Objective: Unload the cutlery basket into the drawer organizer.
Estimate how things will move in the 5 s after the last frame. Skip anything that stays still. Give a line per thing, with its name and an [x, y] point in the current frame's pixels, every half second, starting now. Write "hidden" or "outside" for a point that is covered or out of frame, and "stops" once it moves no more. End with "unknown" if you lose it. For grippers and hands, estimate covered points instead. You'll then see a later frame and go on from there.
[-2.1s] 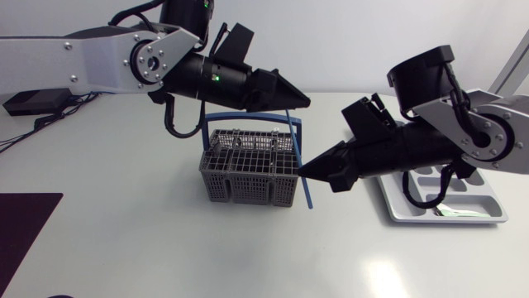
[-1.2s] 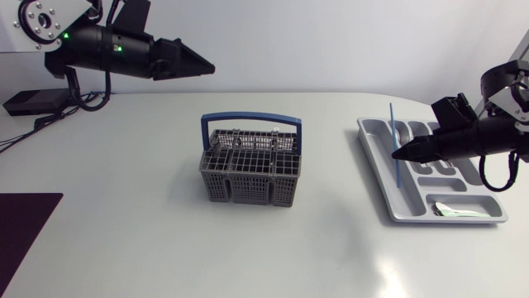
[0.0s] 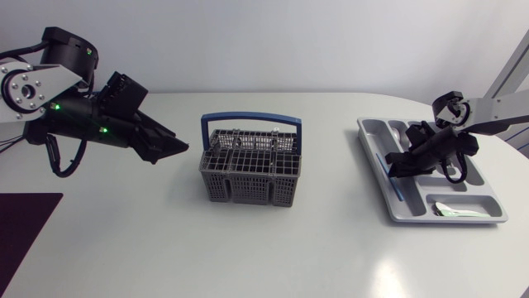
robot's left gripper: [173, 139] [168, 146] [172, 146] [180, 149] [188, 157] [186, 156] [188, 159] [188, 160] stops
robot's right gripper: [396, 175] [372, 125] [286, 138] [240, 147] [224, 145] [212, 145] [218, 156] [219, 144] [219, 143] [220, 151] [221, 151]

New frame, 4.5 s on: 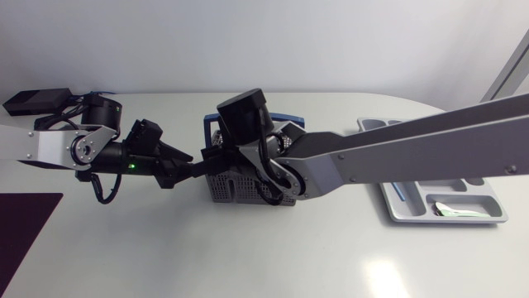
gray cutlery basket with blue handle: [253, 161] [254, 161] [254, 161] [255, 161] [255, 161] [255, 161] [256, 160] [258, 160] [263, 159] stops
robot's right gripper: [220, 151] [221, 151] [221, 155] [218, 149] [222, 143] [226, 145] [226, 151] [224, 149] [220, 145] [224, 145] [218, 137]

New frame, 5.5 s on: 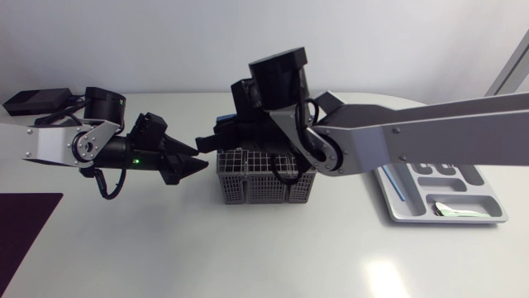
small metal spoon: hidden [236, 114] [283, 100] [383, 126] [435, 164] [453, 191] [464, 207] stops
robot's left gripper: [197, 157] [196, 155] [191, 154] [186, 150] [182, 148] [186, 150] [186, 151] [185, 151] [194, 158] [207, 165] [204, 162]
robot's right gripper: [218, 130] [215, 115] [279, 69] [386, 113] [449, 162] [460, 186] [460, 194] [459, 170] [371, 154] [329, 158] [308, 159]

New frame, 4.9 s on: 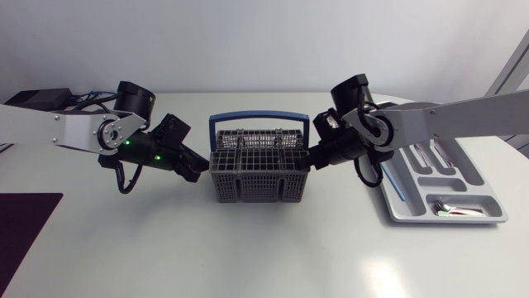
robot's left gripper: [206, 163] [202, 162] [184, 148] [130, 130] [89, 118] [64, 119] [52, 139] [70, 173] [79, 187] stops
robot's right gripper: [311, 160] [307, 159] [331, 154] [395, 133] [438, 134] [458, 149] [455, 174] [445, 190] stops

